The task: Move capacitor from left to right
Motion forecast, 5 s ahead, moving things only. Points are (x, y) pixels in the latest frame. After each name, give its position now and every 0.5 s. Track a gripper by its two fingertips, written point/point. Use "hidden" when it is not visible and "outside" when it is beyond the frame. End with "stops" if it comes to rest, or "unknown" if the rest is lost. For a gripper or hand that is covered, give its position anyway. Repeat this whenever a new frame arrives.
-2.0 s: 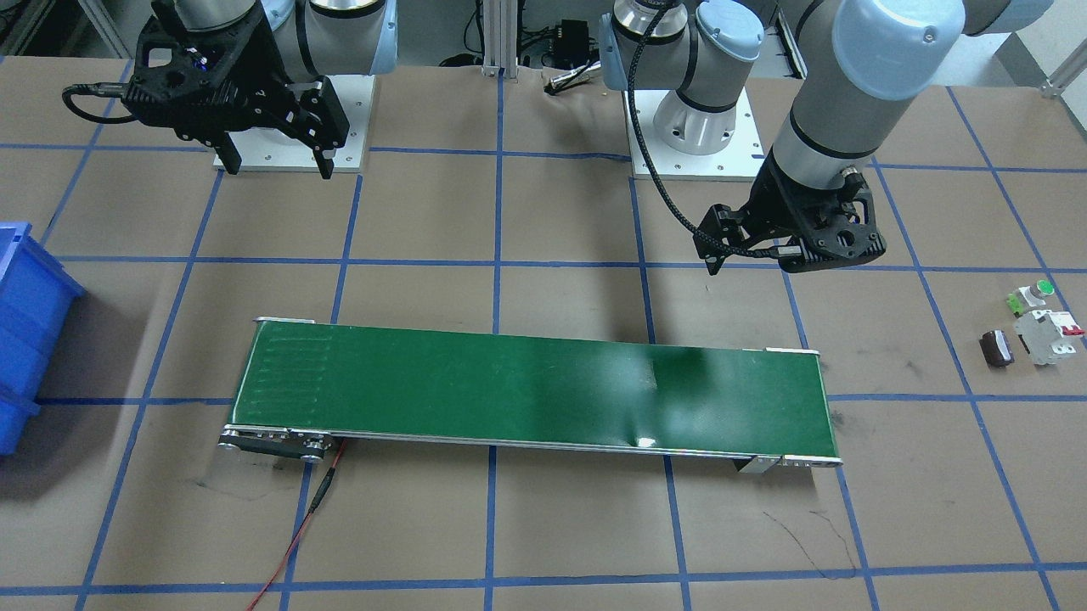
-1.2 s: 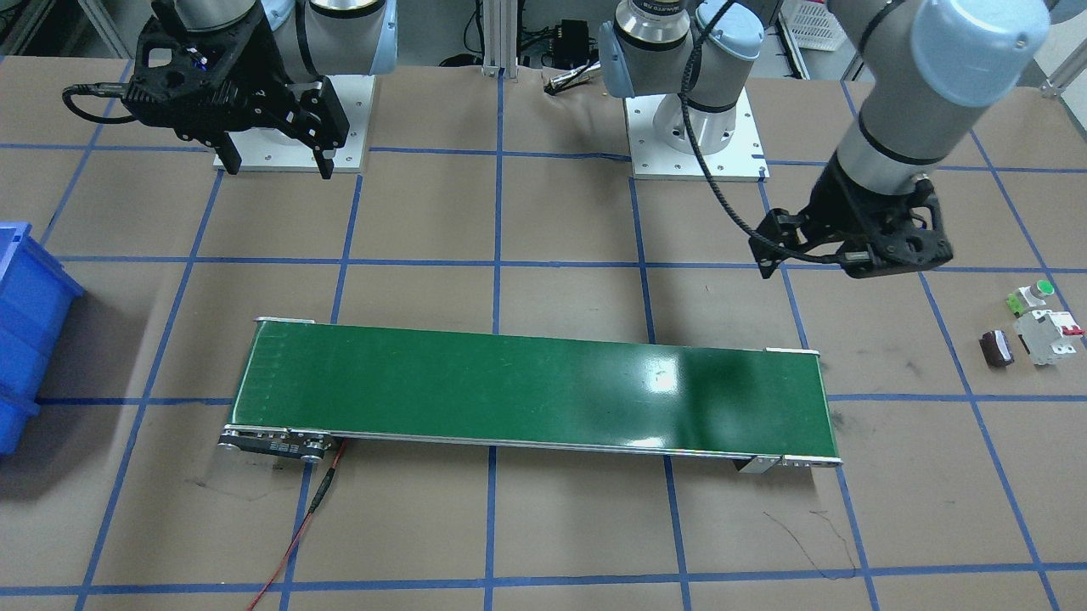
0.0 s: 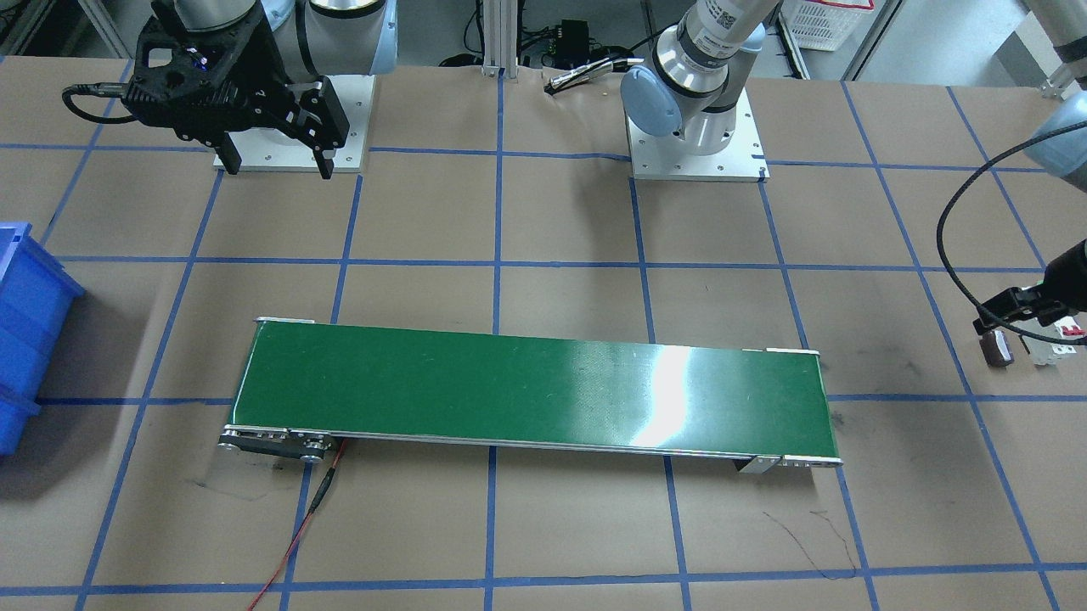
small dark cylindrical capacitor: (995, 348) (995, 348) (995, 348) (995, 348) (995, 348) (995, 348) (986, 350) (968, 354) (923, 367) (858, 387) (816, 397)
robot's left gripper: (1036, 320)/(978, 328) (1025, 334)/(972, 338) (1021, 336)/(980, 337) (1016, 346)/(975, 346) (1014, 343)/(973, 342) (1005, 344)/(974, 342) (1004, 338)/(984, 336) (1000, 333)/(977, 331) (913, 365)/(888, 361) (850, 382)/(827, 377) (823, 392)/(802, 387)

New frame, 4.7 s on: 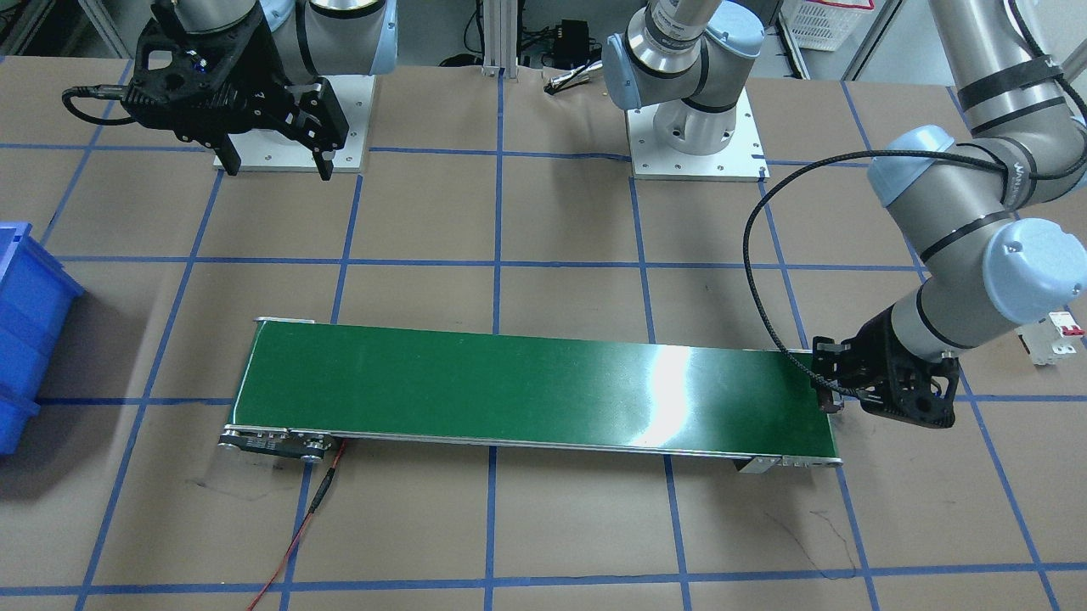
small dark cylindrical capacitor: (829, 395) (806, 398) (784, 401) (756, 401) (722, 398) (690, 395) (659, 393) (629, 392) (595, 390) (562, 388) (528, 385)
robot's left gripper: (836, 387)/(814, 382) (816, 396)/(795, 391) (811, 397)/(782, 391) (831, 349)/(759, 343) (830, 277)/(753, 277) (828, 267)/(753, 270) stops
robot's right gripper: (325, 176)/(240, 172) (324, 177)/(239, 172) (324, 177)/(239, 172) (324, 176)/(240, 172) (327, 184)/(242, 180) (344, 265)/(266, 264) (360, 326)/(289, 326) (358, 339)/(291, 341) (354, 341)/(290, 343) stops

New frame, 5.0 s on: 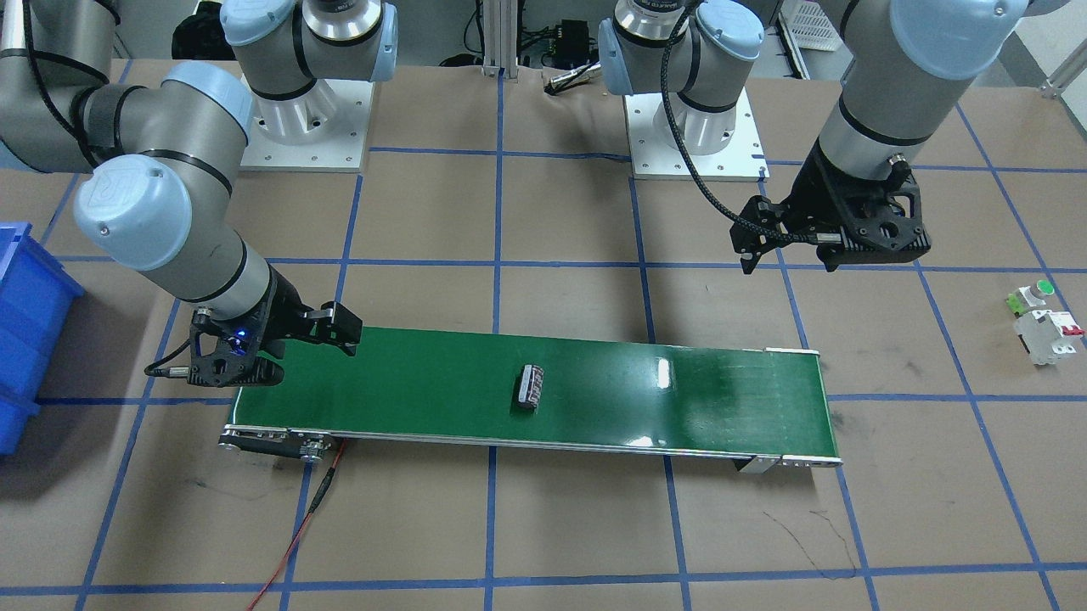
small dark cylindrical capacitor: (530, 385) (498, 383) (467, 381) (436, 380) (405, 378) (373, 379) (337, 380) (230, 365) (122, 350) (20, 336) hidden
robot's right gripper: (351, 347)/(285, 349) (354, 348)/(289, 349) (377, 345)/(313, 342) (398, 346)/(334, 342) (399, 349)/(335, 344) (391, 362)/(327, 357) (370, 380)/(321, 377) (339, 382)/(315, 381) (248, 367)/(221, 368) (39, 334)/(8, 339) outside

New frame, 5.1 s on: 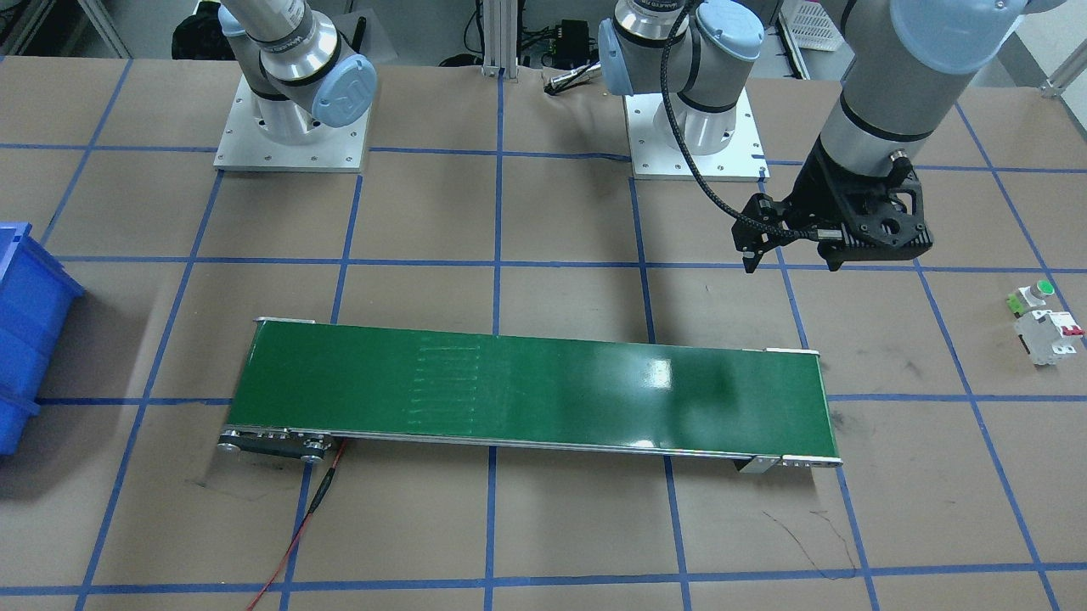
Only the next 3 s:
robot's right gripper: outside outside outside outside (104, 205)/(12, 217) (282, 197)/(191, 203) (316, 198)/(226, 202)

